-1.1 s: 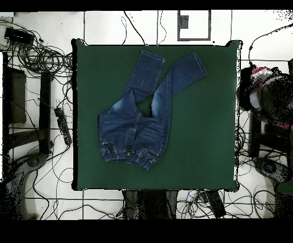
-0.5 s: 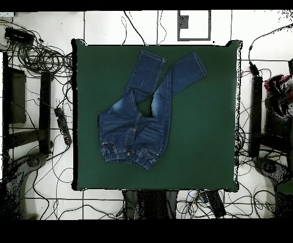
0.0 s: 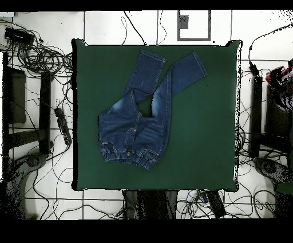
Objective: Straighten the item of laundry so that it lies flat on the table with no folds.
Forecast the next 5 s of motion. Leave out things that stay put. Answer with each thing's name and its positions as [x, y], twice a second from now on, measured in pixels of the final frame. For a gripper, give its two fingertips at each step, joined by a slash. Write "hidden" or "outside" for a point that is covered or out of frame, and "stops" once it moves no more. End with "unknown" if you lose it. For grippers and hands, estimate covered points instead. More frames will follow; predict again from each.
gripper: [282, 77]/[290, 86] [260, 66]/[268, 75] [231, 64]/[238, 71] [201, 59]/[209, 65] [180, 51]/[188, 57] [180, 49]/[187, 55] [191, 49]/[198, 56] [198, 51]/[203, 57] [201, 50]/[207, 56] [201, 47]/[207, 54] [197, 27]/[203, 36]

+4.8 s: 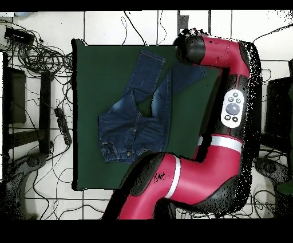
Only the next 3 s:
gripper: [198, 37]/[204, 45] [197, 20]/[203, 29] [196, 24]/[202, 33] [192, 31]/[197, 39] [188, 30]/[193, 38] [186, 36]/[192, 44] [186, 45]/[191, 52]

